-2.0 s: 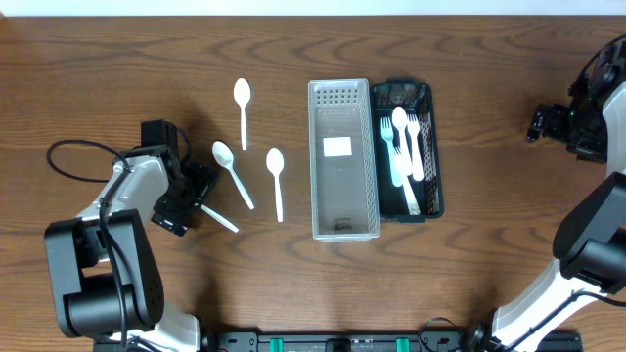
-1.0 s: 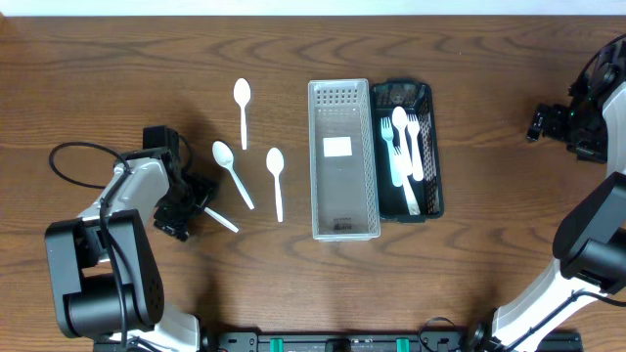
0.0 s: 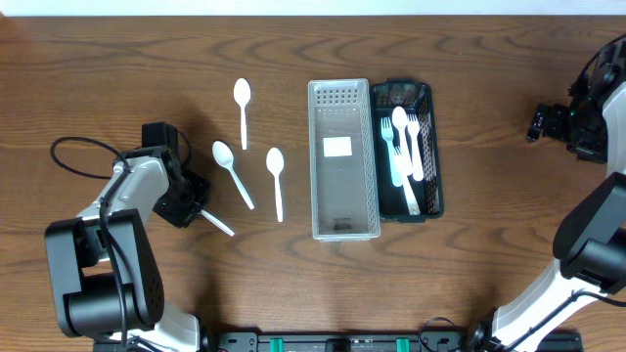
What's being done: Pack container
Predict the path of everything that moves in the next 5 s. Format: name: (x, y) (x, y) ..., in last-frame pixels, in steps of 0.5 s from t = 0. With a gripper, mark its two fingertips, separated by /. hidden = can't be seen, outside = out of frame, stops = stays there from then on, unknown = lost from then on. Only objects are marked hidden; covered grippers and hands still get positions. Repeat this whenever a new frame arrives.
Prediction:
white plastic spoon: (203, 211) (195, 168) (276, 155) (342, 188) (354, 197) stops
robot's left gripper: (199, 212)/(200, 211) (193, 165)/(193, 164) (275, 145)/(278, 144) (319, 161)/(328, 161) (237, 156)/(281, 142) (207, 183)/(246, 161) (209, 193)/(247, 172) (210, 186)/(248, 165) (208, 184)/(245, 163) (206, 187)/(242, 165) (220, 178)/(229, 173)

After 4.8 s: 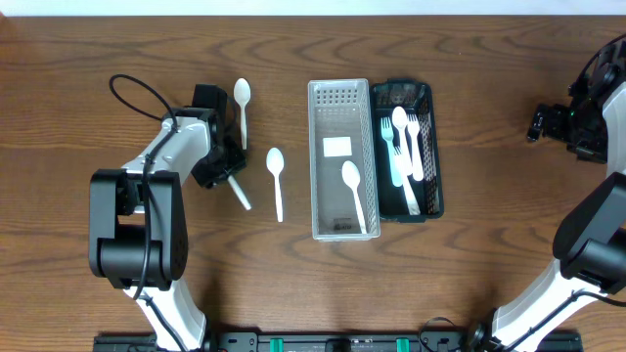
white plastic spoon: (230, 176) (228, 177) (241, 165) (270, 147) (300, 151) (333, 189) stops
robot's left gripper: (217, 180)/(232, 171) (222, 177)/(226, 174) (223, 172)/(224, 171) (236, 122)/(236, 121) (313, 143)/(317, 142) (311, 145)/(348, 145) (221, 143)/(268, 132) (217, 162)/(264, 160) (238, 177)/(282, 171) (244, 182)/(287, 179) (246, 180)/(290, 179)

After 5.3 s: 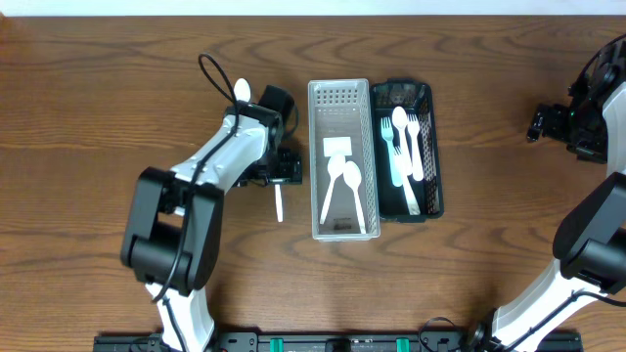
white plastic spoon: (276, 184) (276, 184) (276, 184) (276, 184) (275, 183) (273, 157) (301, 115) (323, 139) (325, 154) (326, 163) (326, 163)
robot's left gripper: (246, 183)/(289, 182) (250, 185)/(289, 184) (253, 183)/(292, 180) (268, 181)/(279, 180) (273, 179)/(275, 179) (272, 152)/(273, 152) (301, 112)/(303, 112) (320, 132)/(325, 132) (303, 130)/(347, 127) (178, 110)/(221, 87) (173, 94)/(220, 80)

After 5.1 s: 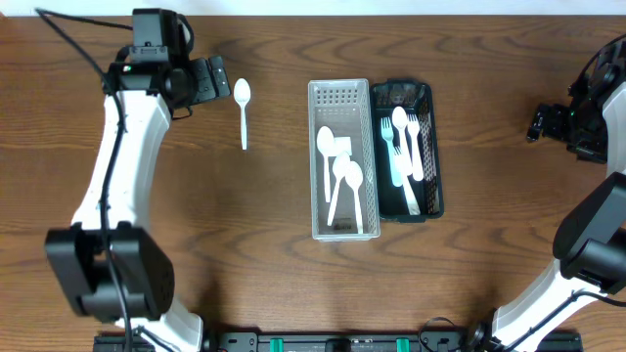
robot's left gripper: (175, 93)/(222, 82) (199, 102)/(243, 98) (205, 112)/(247, 109) (216, 120)/(257, 119) (218, 120)/(258, 119) (218, 118)/(258, 117) (218, 118)/(259, 117) (219, 121)/(259, 119) (225, 115)/(256, 114) (236, 112)/(245, 112) (239, 110)/(241, 110)

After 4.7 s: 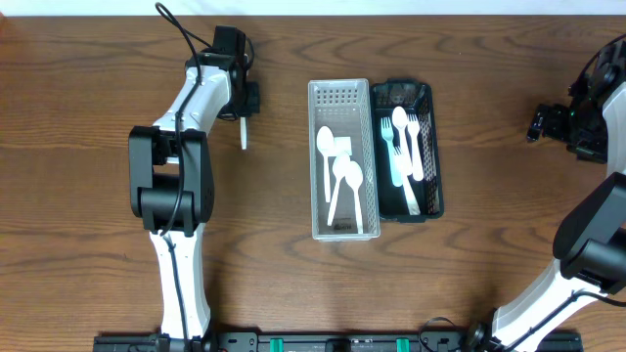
white plastic spoon: (326, 163) (326, 163) (326, 163) (326, 163) (328, 165) (331, 169) (335, 172) stops
white plastic spoon: (243, 113) (241, 113) (271, 110) (309, 107) (324, 117) (324, 136) (324, 155) stops
robot's left gripper: (238, 110)/(242, 110) (239, 110)/(241, 110) (235, 64)/(236, 64) (314, 106)/(315, 106) (324, 123)/(337, 121) (300, 95)/(350, 91) (188, 79)/(240, 68) (135, 161)/(199, 151) (107, 297)/(178, 296) (116, 318)/(187, 318) (141, 233)/(208, 252)

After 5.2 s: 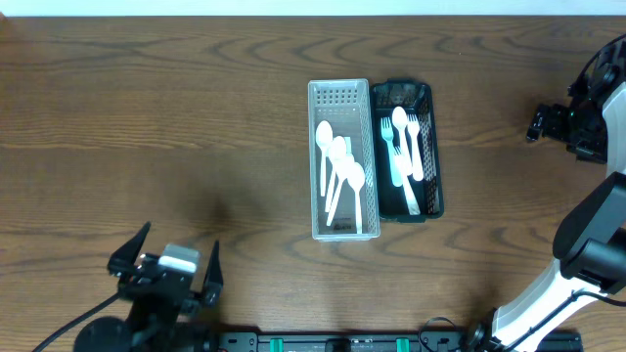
robot's left gripper: (153, 221)/(215, 239) (158, 188)/(217, 199) (171, 192)/(224, 203) stops
robot's right gripper: (531, 139)/(579, 156) (531, 139)/(579, 156) (531, 139)/(579, 156) (531, 139)/(579, 156) (531, 139)/(579, 156) (531, 139)/(579, 156) (547, 63)/(600, 78) (496, 128)/(557, 135) (480, 175)/(539, 177) (470, 186)/(526, 187) (459, 194)/(512, 195)

